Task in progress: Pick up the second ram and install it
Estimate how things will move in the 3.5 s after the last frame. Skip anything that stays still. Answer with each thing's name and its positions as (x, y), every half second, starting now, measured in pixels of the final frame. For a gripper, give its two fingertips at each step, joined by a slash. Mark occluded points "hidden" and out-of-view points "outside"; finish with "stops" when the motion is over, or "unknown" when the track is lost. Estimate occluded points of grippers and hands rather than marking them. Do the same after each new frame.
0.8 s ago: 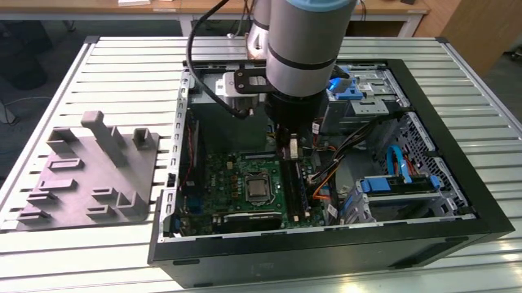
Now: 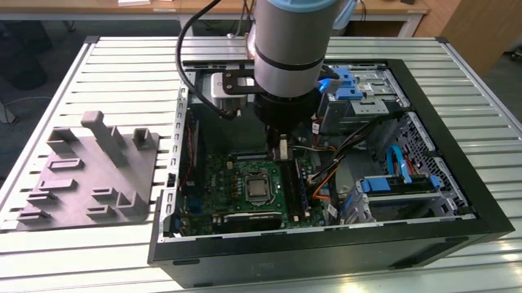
gripper: (274, 159)/(274, 161) (269, 159)/(269, 161) (264, 160)/(264, 161) (259, 160)/(259, 162) (254, 160)/(254, 162) (249, 161)/(249, 163) (251, 161)/(251, 163) (262, 161)/(263, 162)

